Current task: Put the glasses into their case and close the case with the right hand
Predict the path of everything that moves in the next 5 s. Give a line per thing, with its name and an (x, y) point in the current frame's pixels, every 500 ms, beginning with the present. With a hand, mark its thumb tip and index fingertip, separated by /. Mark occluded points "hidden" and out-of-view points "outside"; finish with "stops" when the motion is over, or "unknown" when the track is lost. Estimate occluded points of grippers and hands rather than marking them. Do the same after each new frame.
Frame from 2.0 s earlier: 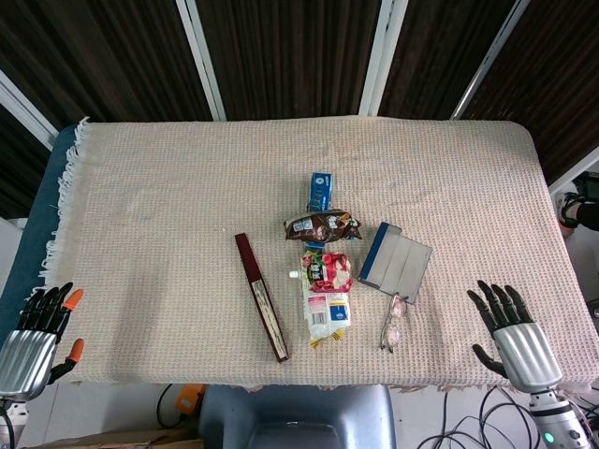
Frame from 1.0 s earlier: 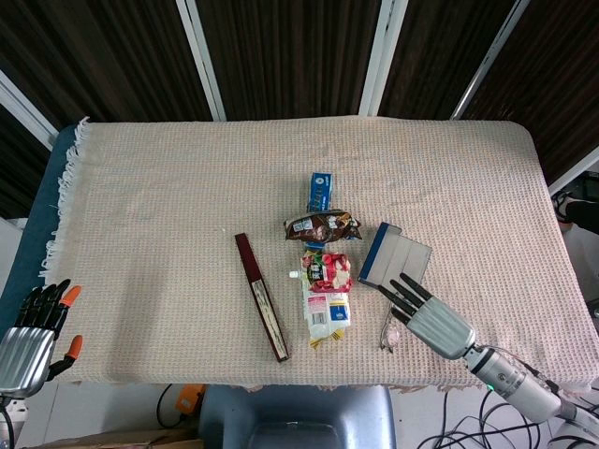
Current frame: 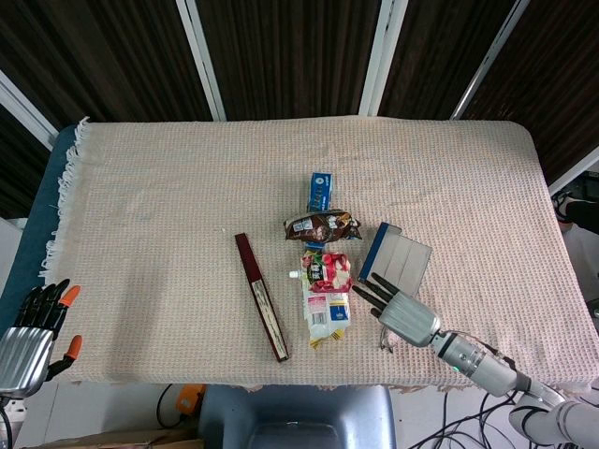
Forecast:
thin-framed glasses: (393, 323) (393, 323) (391, 325) (395, 305) (409, 275) (403, 262) (391, 261) stops
right robot hand: (389, 326)/(373, 311) (390, 326)/(375, 313) (389, 326)/(376, 315) (396, 309)/(384, 298) (412, 279)/(402, 269) (407, 266)/(398, 256) (394, 265)/(384, 253) (385, 264)/(373, 250) (389, 259)/(379, 239) (395, 257)/(387, 232) (392, 256)/(383, 230)

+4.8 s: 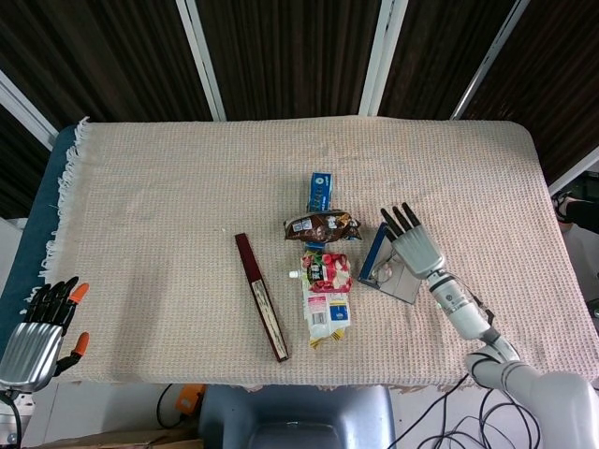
thin-framed glasses: (388, 261) (386, 261) (382, 260) (381, 261) (381, 261) (381, 261) (381, 261) (374, 255) (370, 252) (372, 253) (381, 269)
blue folding glasses case with grey lining: (395, 263) (395, 263) (395, 263) (395, 263) (395, 263) (395, 263) (395, 263) (387, 257) (383, 254) (385, 255) (393, 272)
right robot hand: (394, 257)/(387, 232) (388, 254)/(377, 227) (379, 250)/(366, 221) (397, 260)/(384, 237) (414, 270)/(401, 253) (419, 279)/(407, 262) (413, 282)/(400, 264) (405, 275)/(392, 257) (399, 270)/(387, 254) (400, 272)/(388, 256) (410, 290)/(398, 274)

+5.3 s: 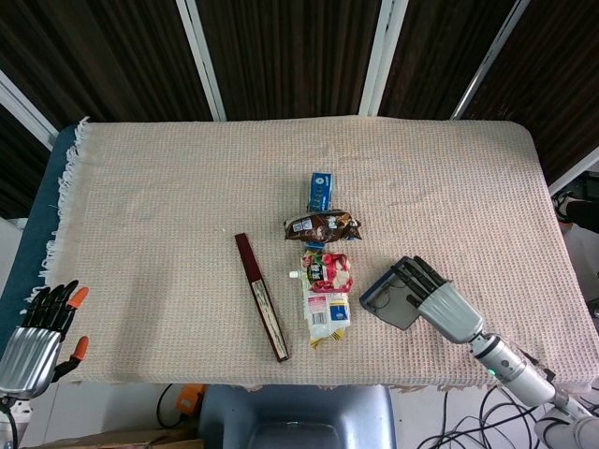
thin-framed glasses: (389, 289) (387, 297) (379, 290) (376, 284) hidden hidden hidden hidden hidden hidden hidden
blue folding glasses case with grey lining: (402, 294) (392, 298) (380, 290) (376, 284) (376, 282) (376, 283) (375, 283) (375, 282) stops
right robot hand: (419, 311)/(408, 297) (405, 315)/(394, 298) (390, 302)/(380, 286) (385, 291)/(374, 272) (378, 279)/(367, 259) (373, 266)/(357, 239) (395, 286)/(378, 261) (398, 294)/(377, 264) (391, 285)/(368, 256) (389, 283)/(368, 256) (387, 282)/(369, 257)

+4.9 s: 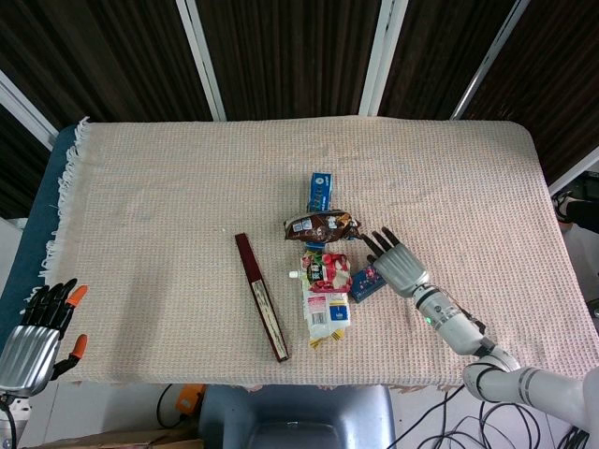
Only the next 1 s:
right robot hand: (387, 282)/(369, 257) (388, 283)/(369, 256) (395, 284)/(368, 243)

